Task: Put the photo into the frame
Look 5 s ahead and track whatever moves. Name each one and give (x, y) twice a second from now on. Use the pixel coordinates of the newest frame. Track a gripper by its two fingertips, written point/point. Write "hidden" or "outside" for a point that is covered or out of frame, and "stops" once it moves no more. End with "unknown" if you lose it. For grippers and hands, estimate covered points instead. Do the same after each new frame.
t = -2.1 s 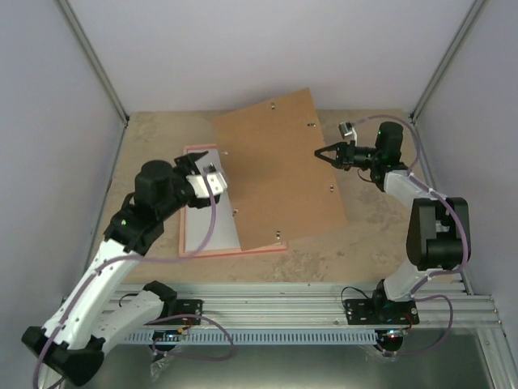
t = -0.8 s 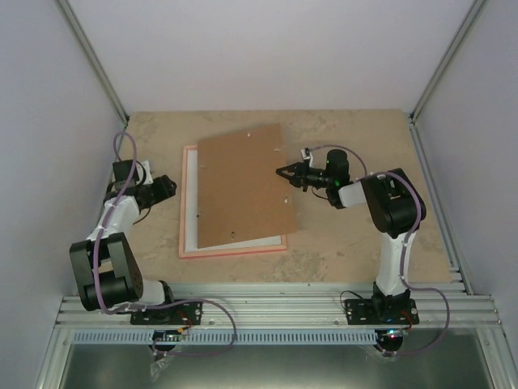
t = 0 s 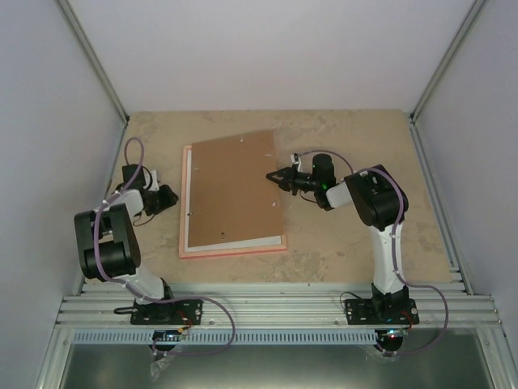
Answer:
robot's left gripper: (169, 202)/(177, 197) (178, 202)/(182, 200) (177, 202)/(182, 199) (177, 201)/(182, 199) (177, 201)/(181, 199) (177, 201)/(181, 199) (177, 201)/(180, 200) (173, 196)/(181, 193) (174, 190)/(192, 193) (173, 203)/(192, 209) (177, 206)/(196, 214)

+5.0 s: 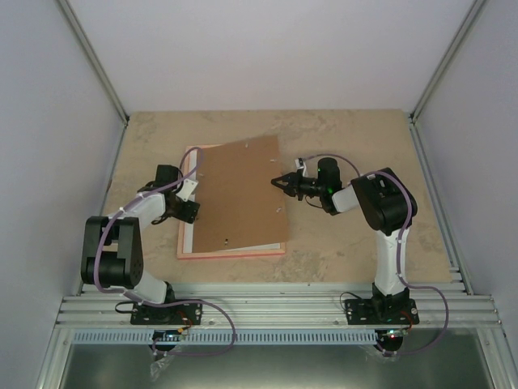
pink wooden picture frame: (231, 200) (231, 200) (231, 200) (235, 200) (233, 200) (232, 199) (232, 199) (232, 199) (232, 199) (232, 199) (246, 199)
robot's left gripper: (177, 206)/(196, 214) (176, 209)/(194, 217) (180, 214)/(198, 222) (176, 201)/(192, 202) (183, 205)/(193, 203) (182, 205)/(192, 202) (182, 204)/(193, 201) (180, 200)/(193, 197) (176, 197)/(190, 194) (173, 195)/(187, 195) (189, 201)/(200, 203)
robot's right gripper: (272, 182)/(272, 183) (272, 182)/(273, 183) (272, 183)/(273, 184) (272, 183)/(272, 183) (268, 186)/(268, 187) (264, 186)/(265, 188) (256, 186)/(266, 189) (251, 186)/(272, 189) (259, 186)/(282, 184) (252, 182)/(263, 175) (262, 189)/(272, 184)

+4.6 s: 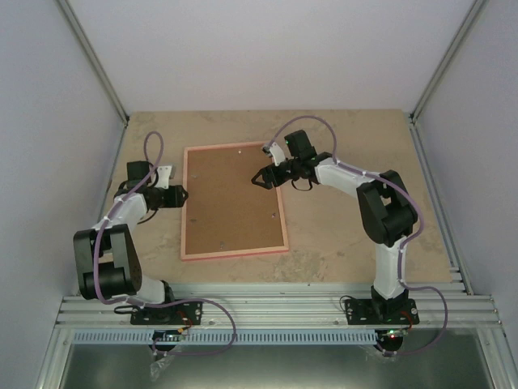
brown backing board: (232, 199) (249, 198) (262, 197) stops
pink wooden picture frame: (232, 199) (249, 198) (262, 198) stops
robot's left gripper: (173, 195)/(187, 195) (188, 201)/(200, 203) (208, 200)/(220, 203) (205, 189)/(220, 198) (210, 201)/(228, 212) (211, 204)/(227, 214) (209, 204)/(221, 214) (209, 204)/(223, 217) (209, 204)/(226, 215) (207, 205)/(220, 216) (208, 206)/(217, 214)
robot's right gripper: (253, 181)/(264, 175) (261, 189)/(271, 184) (287, 194)/(297, 189) (265, 200)/(269, 193) (264, 214)/(266, 210) stops

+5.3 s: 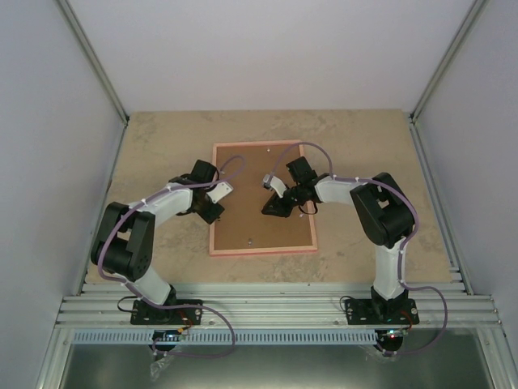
robot's left gripper: (207, 205)/(218, 216) (209, 202)/(222, 213) (208, 207)/(221, 219) (209, 209)/(219, 219) (209, 209)/(216, 215) (210, 207)/(216, 213) (209, 199)/(221, 210) (207, 207)/(217, 216) (207, 209)/(216, 214) (209, 205)/(215, 208) (220, 203)/(232, 219)
robot's right gripper: (264, 212)/(266, 209) (263, 212)/(265, 209) (250, 225)/(252, 221) (248, 224)/(250, 220) (249, 222)/(251, 219) (250, 222)/(251, 218) (251, 221)/(252, 217) (251, 221)/(253, 217) (251, 221)/(253, 217) (252, 219)/(253, 215) (256, 219)/(258, 214)

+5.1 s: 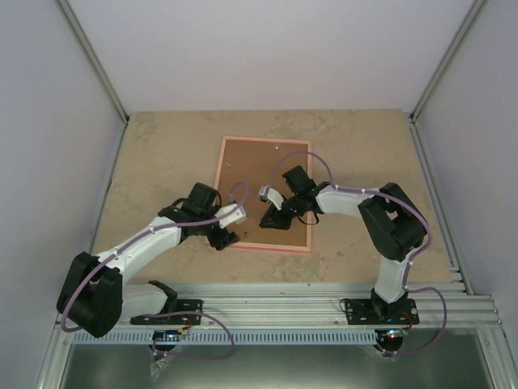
robot's left gripper: (229, 221)/(239, 240) (237, 235)/(243, 255) (247, 234)/(250, 249) (249, 240)/(250, 249) (247, 242)/(247, 255) (227, 204)/(239, 229) (209, 168)/(231, 176) (211, 164)/(231, 167) (214, 163)/(227, 165) (216, 162)/(224, 164) (211, 164)/(225, 168)
robot's right gripper: (261, 225)/(262, 222) (264, 227)/(265, 224) (264, 227)/(266, 224) (265, 227)/(266, 224) (265, 227)/(266, 224) (266, 227)/(267, 224) (261, 207)/(263, 203) (254, 199)/(257, 196) stops

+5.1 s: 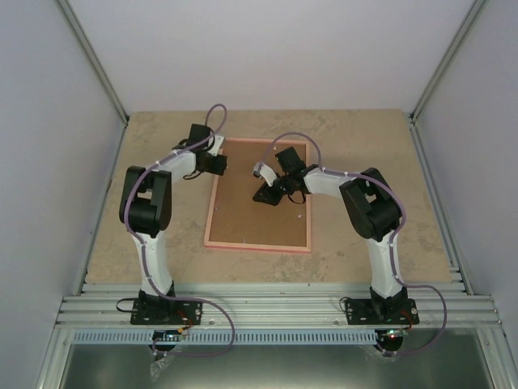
brown backing board: (261, 194) (261, 194) (261, 194) (261, 195) (256, 203) (249, 214) stops
pink wooden picture frame: (261, 194) (261, 194) (261, 194) (261, 196) (256, 204) (249, 215) stops
robot's left gripper: (211, 163)/(225, 166) (213, 160)/(230, 163) (215, 164)/(224, 167) (217, 164)/(221, 165) (213, 170)/(217, 171) (208, 181)/(212, 182) (207, 182)/(211, 182) (204, 186)/(212, 186) (203, 191)/(216, 192) stops
robot's right gripper: (254, 199)/(256, 196) (254, 199)/(256, 196) (254, 199)/(256, 196) (254, 199)/(256, 196) (252, 202)/(254, 198) (273, 172)/(283, 159) (295, 194)/(310, 184) (293, 195)/(306, 187) (289, 191)/(304, 182) (288, 190)/(302, 181) (294, 183)/(301, 179)

